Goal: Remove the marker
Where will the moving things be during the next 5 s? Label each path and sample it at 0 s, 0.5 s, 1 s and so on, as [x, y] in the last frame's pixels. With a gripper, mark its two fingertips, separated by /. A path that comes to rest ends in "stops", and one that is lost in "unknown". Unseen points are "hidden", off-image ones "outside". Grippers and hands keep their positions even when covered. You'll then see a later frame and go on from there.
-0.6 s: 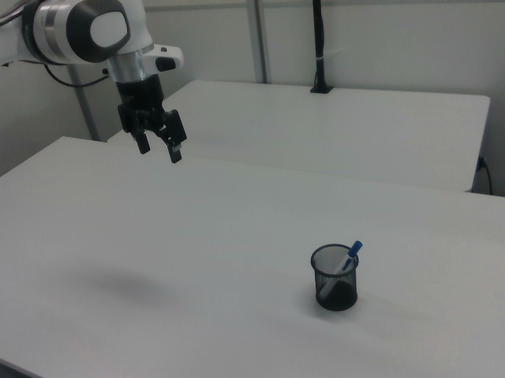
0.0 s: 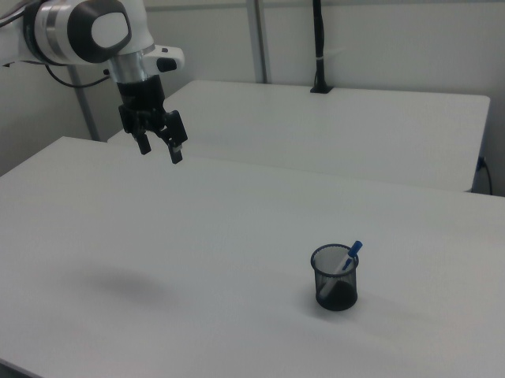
blue and white marker: [341, 269] [341, 269] [341, 269] [341, 269] [341, 269] [341, 269] [341, 269] [342, 268] [344, 260] [345, 252] [324, 235]
black mesh pen cup: [335, 277] [335, 277] [335, 277] [335, 277] [335, 277] [335, 277] [335, 278] [336, 279] [339, 283] [342, 287] [344, 290]
gripper: [177, 162]/[148, 154] [187, 165]/[159, 156] [263, 187]/[237, 172] [328, 209]/[304, 194] [357, 236]/[334, 222] [362, 242]/[343, 231] [369, 248]/[348, 236] [368, 249]/[349, 239] [367, 255]/[355, 249] [367, 247]/[360, 244] [355, 200]/[347, 197]

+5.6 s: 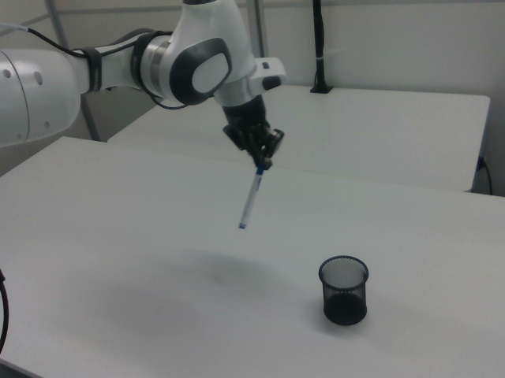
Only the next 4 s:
blue and white marker: [252, 195] [259, 225] [265, 255] [272, 285] [298, 291] [323, 298] stops
gripper: [270, 168]/[263, 166] [244, 216]/[237, 215] [251, 241]/[239, 239] [246, 213]/[214, 209] [187, 169]/[159, 165] [161, 154]/[134, 147] [165, 155]/[138, 148] stops

